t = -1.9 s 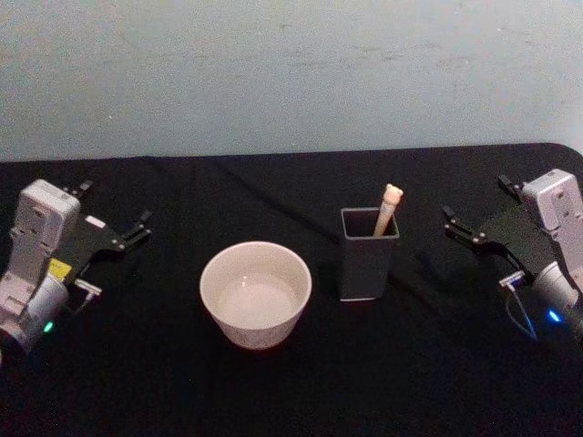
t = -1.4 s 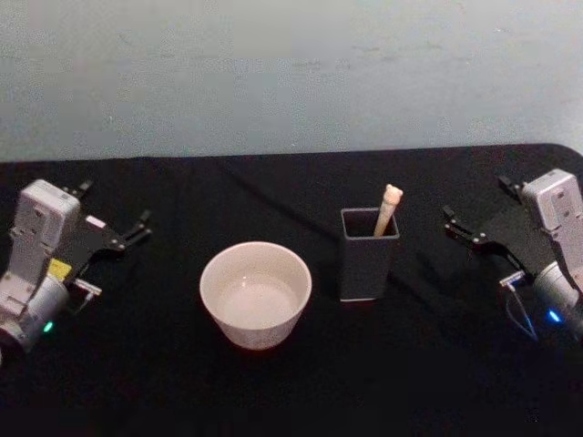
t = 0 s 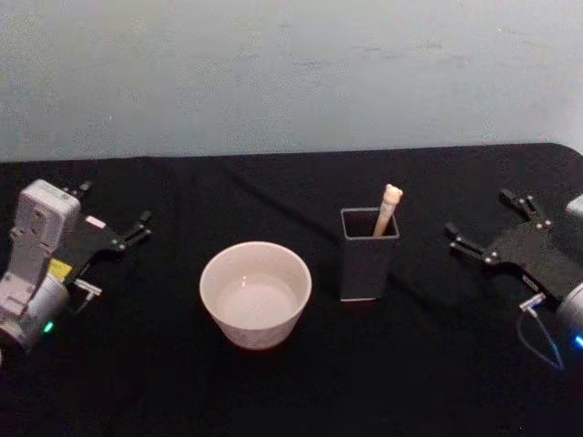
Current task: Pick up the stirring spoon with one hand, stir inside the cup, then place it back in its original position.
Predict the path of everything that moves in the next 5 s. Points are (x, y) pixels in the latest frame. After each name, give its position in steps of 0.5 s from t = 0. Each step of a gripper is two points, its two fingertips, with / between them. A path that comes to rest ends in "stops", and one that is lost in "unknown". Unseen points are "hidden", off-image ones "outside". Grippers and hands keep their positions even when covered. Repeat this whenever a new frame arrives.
metal spoon with beige handle: (375, 239) (375, 239) (375, 239) (375, 239) (375, 239) (375, 239) (375, 239) (377, 238) (378, 238) (382, 225) (388, 192)
robot's right gripper: (453, 226)/(505, 195) (409, 231)/(457, 197) (385, 214)/(430, 185) (374, 209)/(418, 183) (372, 210)/(415, 186) (372, 210)/(415, 186) (375, 207)/(409, 188) (386, 201)/(400, 193) (389, 201)/(399, 195) (392, 194)/(401, 188) (405, 158)/(415, 153)

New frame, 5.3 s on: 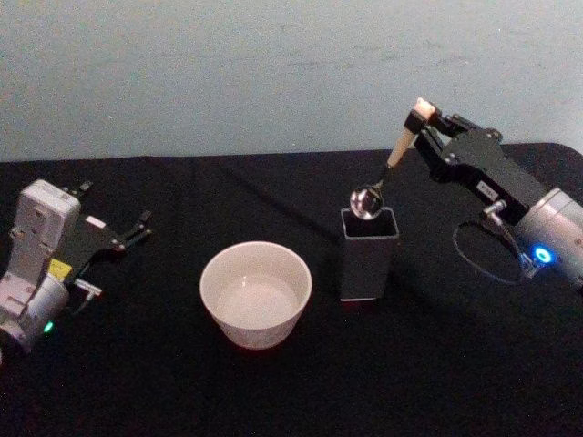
metal spoon with beige handle: (393, 160) (349, 156) (307, 205) (272, 259) (256, 280) (247, 277) (258, 256) (273, 253) (262, 270) (254, 266) (260, 247)
robot's right gripper: (415, 118)/(426, 113) (378, 104)/(388, 99) (309, 159)/(318, 152) (275, 220)/(284, 210) (250, 247)/(258, 236) (235, 242)/(243, 232) (246, 211)/(254, 202) (272, 208)/(280, 199) (262, 232)/(270, 222) (231, 232)/(239, 223) (239, 204)/(247, 196)

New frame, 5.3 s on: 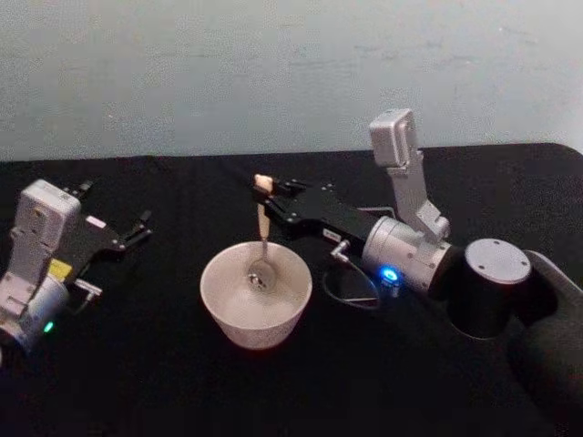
metal spoon with beige handle: (263, 235) (267, 256) (258, 272) (243, 259) (253, 245) (265, 256) (259, 267) (260, 254) (263, 247) (269, 261) (263, 255)
robot's right gripper: (259, 191)/(268, 184) (279, 203)/(287, 196) (255, 232)/(263, 223) (234, 214)/(242, 206) (251, 195)/(259, 188) (266, 211)/(275, 203) (244, 233)/(253, 224) (235, 215)/(243, 207) (265, 202)/(273, 195) (265, 220)/(274, 212) (262, 209)/(271, 203)

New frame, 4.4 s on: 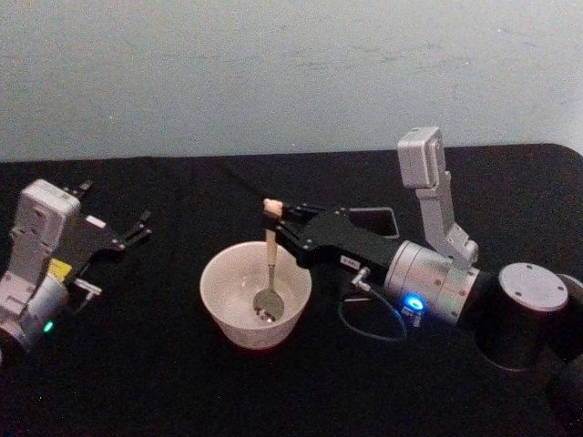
metal spoon with beige handle: (271, 261) (261, 259) (275, 236) (301, 201) (337, 174) (373, 160) (389, 167) (385, 188) (378, 211) (374, 225) (373, 230)
robot's right gripper: (269, 217)/(278, 209) (261, 212)/(270, 205) (279, 190)/(288, 185) (310, 149)/(320, 145) (354, 119)/(364, 117) (399, 109)/(410, 107) (412, 117)/(423, 115) (404, 140)/(415, 139) (392, 171)/(403, 169) (389, 186)/(400, 184) (387, 190)/(398, 188)

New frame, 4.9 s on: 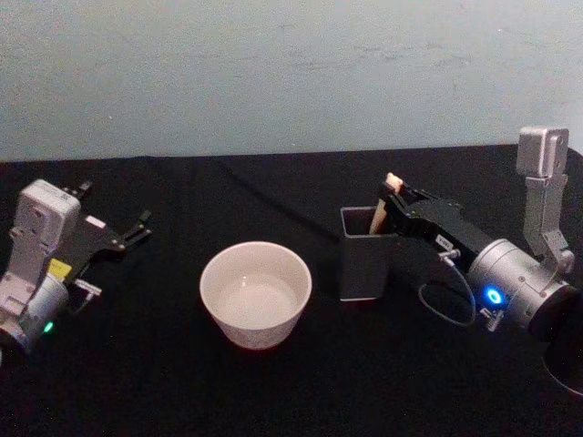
robot's right gripper: (387, 190)/(398, 188) (387, 190)/(398, 188) (376, 190)/(406, 185) (369, 192)/(415, 184) (407, 120)/(467, 113) (446, 173)/(506, 166) (447, 199)/(505, 193) stops

